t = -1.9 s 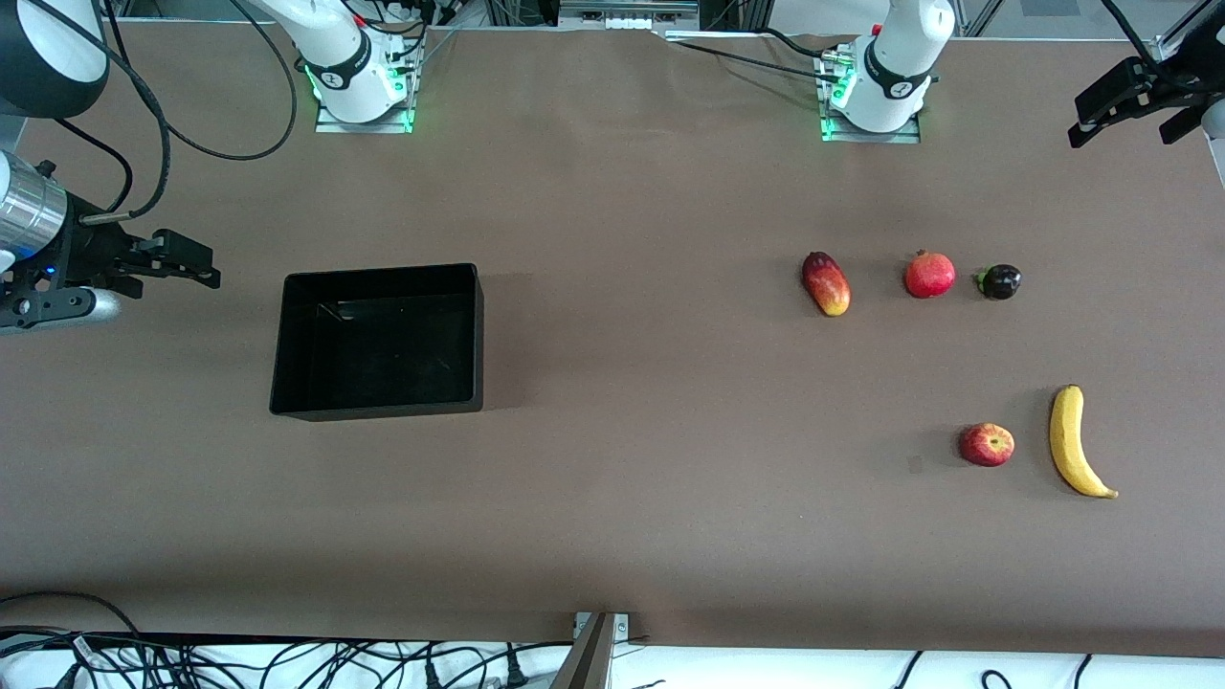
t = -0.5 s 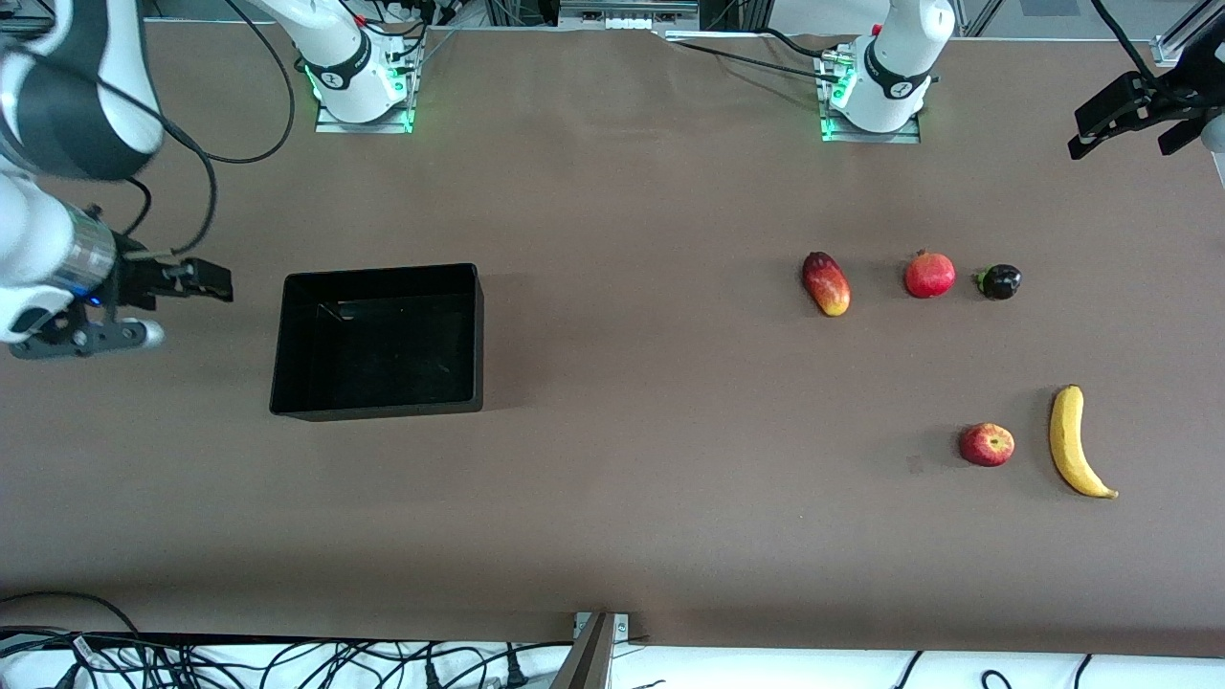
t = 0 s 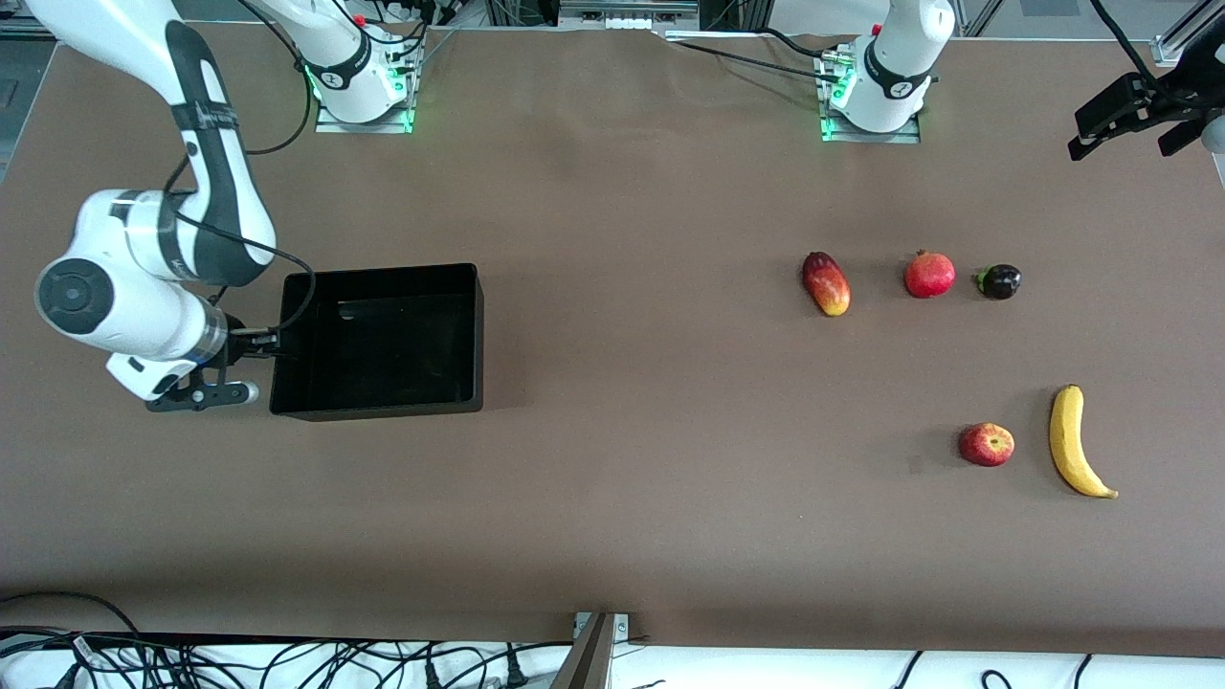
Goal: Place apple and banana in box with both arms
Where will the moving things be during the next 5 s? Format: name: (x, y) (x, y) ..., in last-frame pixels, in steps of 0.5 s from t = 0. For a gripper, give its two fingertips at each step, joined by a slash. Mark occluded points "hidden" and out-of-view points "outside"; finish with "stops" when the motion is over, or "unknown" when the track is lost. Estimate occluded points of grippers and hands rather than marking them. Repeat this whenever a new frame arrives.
black box: (377, 343) (377, 343) (391, 347) (499, 347) (645, 345) (710, 343) stops
red apple: (986, 444) (986, 444) (986, 444) (986, 444) (986, 444) (986, 444) (986, 444) (985, 445) (984, 447) (981, 448) (912, 411)
robot's left gripper: (1072, 154)/(1156, 151) (1073, 155)/(1156, 151) (1070, 162)/(1153, 158) (1068, 184)/(1150, 180) (1077, 290)/(1151, 282) (1054, 375)/(1121, 366) (989, 437)/(1045, 430) (959, 454)/(1010, 448) (962, 459)/(1006, 453) (966, 465)/(1002, 460) (907, 441)/(943, 429)
robot's right gripper: (235, 358)/(292, 352) (272, 349)/(315, 346) (301, 350)/(303, 350) (382, 364)/(384, 364) (557, 345)/(560, 344) (619, 334)/(621, 334) (616, 341)/(632, 340) (531, 371)/(588, 376) (319, 336)/(385, 336) (194, 253)/(263, 255) (179, 237)/(253, 238)

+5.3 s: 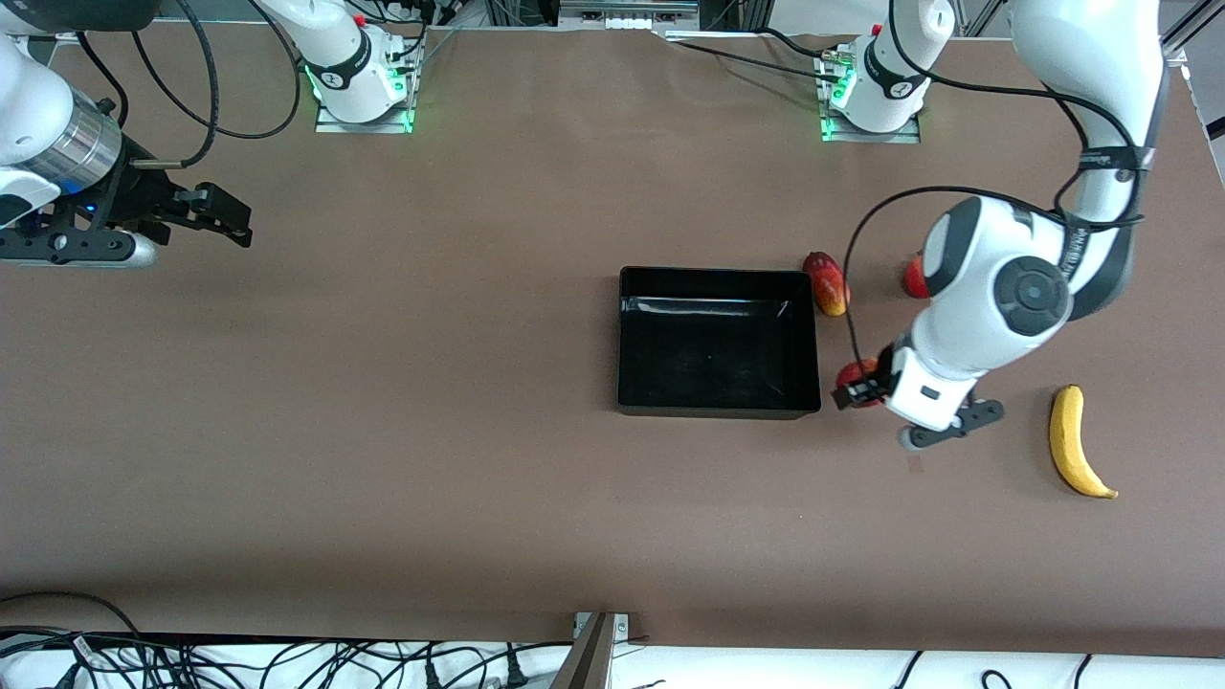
red apple: (859, 383) (744, 351) hidden hidden hidden hidden (689, 304) stops
robot's left gripper: (844, 404)/(881, 391) (720, 366)/(755, 351) (687, 347)/(719, 333) (668, 325)/(700, 312) (669, 323)/(701, 309) (677, 327)/(721, 307) (748, 356)/(799, 329) (925, 392)/(987, 382) (1036, 426)/(1096, 431) (1050, 433)/(1107, 443) (1048, 445)/(1080, 450)
robot's right gripper: (171, 238)/(246, 240) (165, 248)/(240, 251) (169, 256)/(244, 258) (169, 256)/(244, 259) (169, 256)/(244, 259) (167, 261)/(242, 264) stops

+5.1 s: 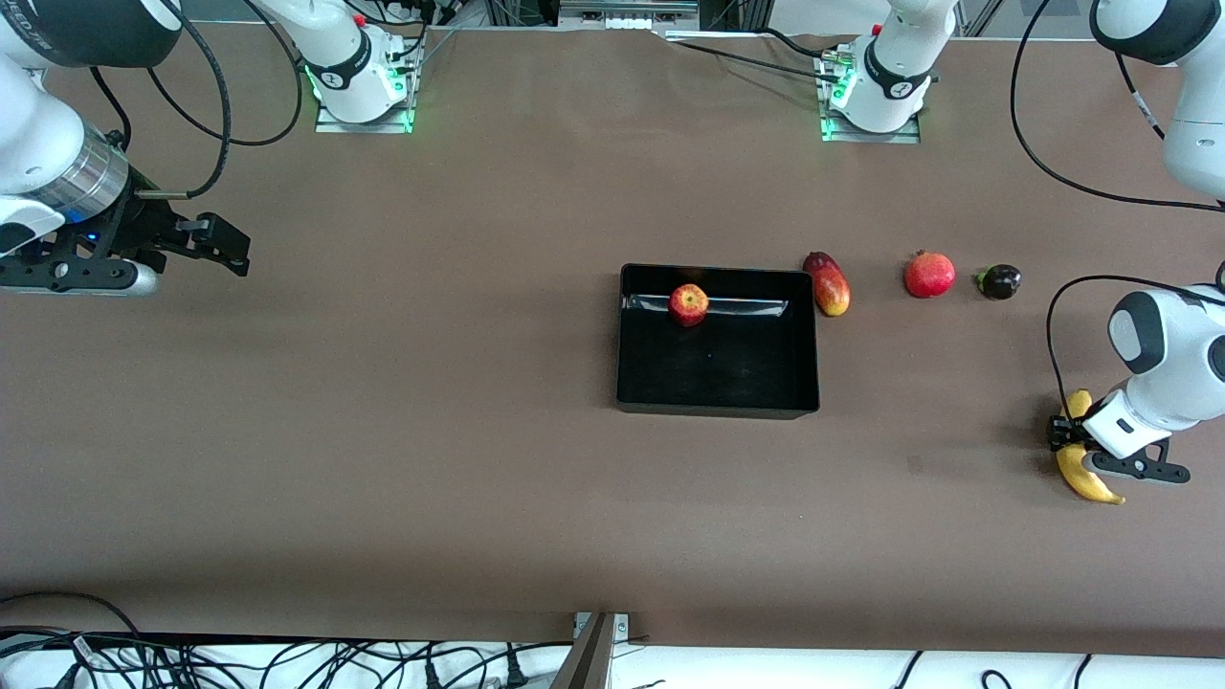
yellow banana: (1083, 450) (1070, 435) (969, 405) (866, 375) (764, 344) stops
robot's left gripper: (1054, 447)/(1076, 451) (1039, 432)/(1060, 435) (916, 403)/(937, 405) (801, 372)/(822, 373) (736, 342)/(755, 343) (715, 336)/(733, 338) (725, 345)/(742, 346) (727, 346)/(745, 347) (746, 340)/(773, 338) (781, 304)/(815, 300) (946, 256)/(1003, 254)

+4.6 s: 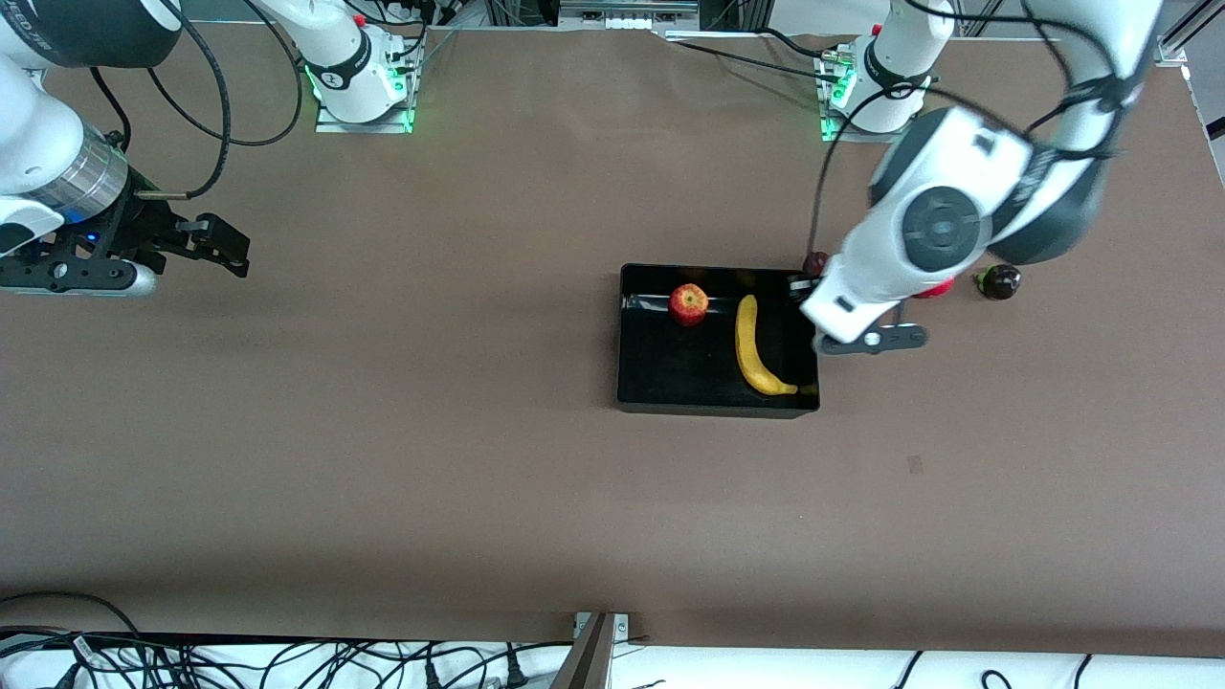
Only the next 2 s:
robot's left gripper: (801, 296)/(837, 292) (977, 243)/(1043, 240) (1121, 180)/(1206, 185) (1154, 137)/outside (1084, 177)/(1176, 187)

